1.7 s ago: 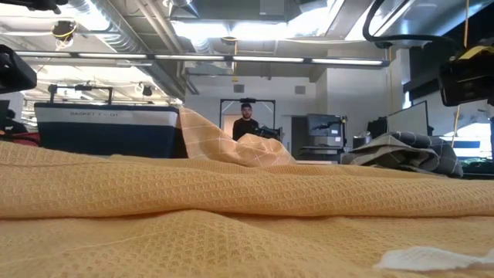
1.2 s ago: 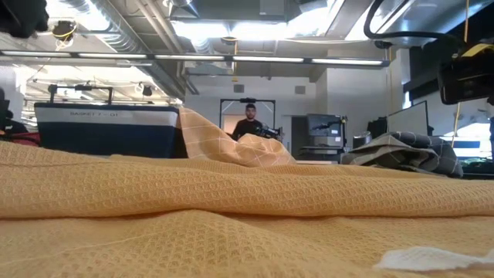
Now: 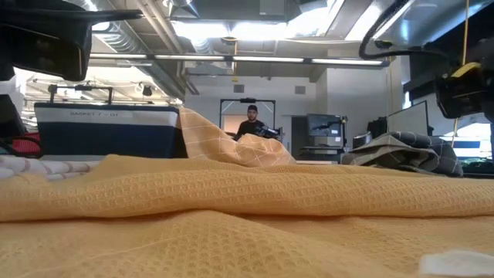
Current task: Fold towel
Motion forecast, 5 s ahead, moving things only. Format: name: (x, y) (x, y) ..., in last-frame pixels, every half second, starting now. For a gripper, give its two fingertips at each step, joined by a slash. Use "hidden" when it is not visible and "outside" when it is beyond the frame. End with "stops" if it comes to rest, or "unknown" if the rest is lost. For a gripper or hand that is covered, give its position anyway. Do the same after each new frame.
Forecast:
yellow waffle-weave towel: (247, 221) (247, 221) (246, 216) (246, 211) (246, 189) (247, 163) (247, 145) (247, 143) (247, 141) (247, 140) (247, 189)
robot's left gripper: outside outside outside outside outside outside outside outside outside outside (52, 182)/(34, 188)

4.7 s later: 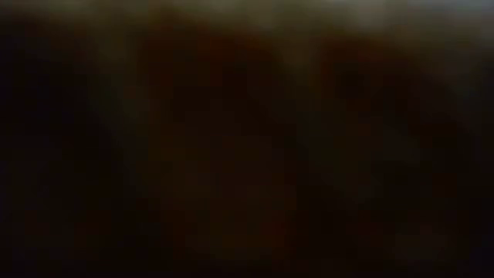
yellow waffle-weave towel: (247, 139) (247, 222) stops
robot's left gripper: outside (60, 185)/(53, 198) (53, 167)/(41, 177) (62, 198)/(38, 212) (75, 135)/(55, 132) outside outside outside outside outside outside

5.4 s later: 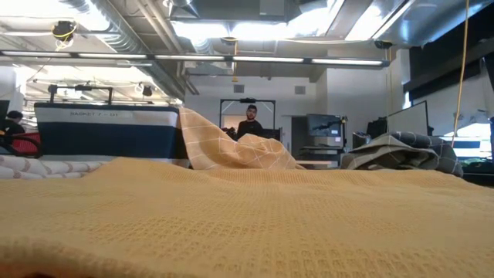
yellow waffle-weave towel: (247, 222) (247, 223) (247, 223) (247, 223) (247, 223) (247, 223) (252, 202) (261, 168) (264, 165) (265, 184) (266, 202)
robot's left gripper: outside outside outside outside outside outside outside outside outside outside (142, 24)/(142, 24)
robot's right gripper: outside outside outside outside outside outside outside outside outside outside (396, 21)/(396, 21)

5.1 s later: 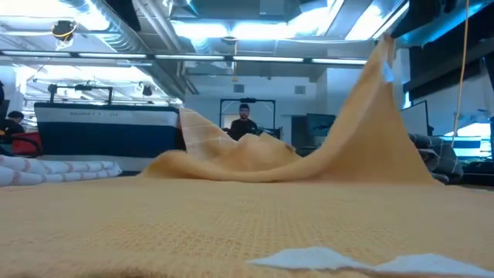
yellow waffle-weave towel: (266, 205) (264, 206) (262, 207) (262, 207) (262, 207) (262, 207) (262, 206) (262, 185) (259, 181) (257, 179) (255, 177)
robot's left gripper: (140, 29)/(140, 29) (192, 37)/(193, 36) (262, 97)/(272, 93) (270, 134)/(279, 131) (275, 139)/(283, 135) (282, 139)/(287, 137) (281, 130)/(281, 130) (225, 31)/(225, 31) (191, 33)/(191, 33) (185, 42)/(185, 42) (183, 11)/(183, 11)
robot's right gripper: (396, 27)/(396, 26) (384, 28)/(384, 28) (383, 30)/(383, 30) (383, 30)/(383, 30) (383, 30)/(383, 30) (383, 30)/(383, 30) (383, 31)/(383, 31) (381, 29)/(381, 29) (378, 28)/(378, 28) (382, 29)/(382, 29) (383, 18)/(383, 18)

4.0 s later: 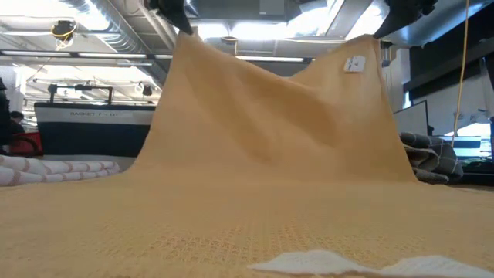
yellow waffle-weave towel: (259, 181) (257, 179) (255, 177) (255, 175) (260, 168) (254, 171) (250, 185) (247, 191) (249, 187) (250, 182) (249, 189)
robot's left gripper: (191, 33)/(191, 33) (185, 42)/(185, 42) (183, 11)/(183, 11) outside outside (64, 27)/(64, 27) outside outside outside outside outside
robot's right gripper: (378, 28)/(378, 28) (382, 29)/(382, 29) (383, 18)/(383, 18) outside outside outside outside outside outside outside outside

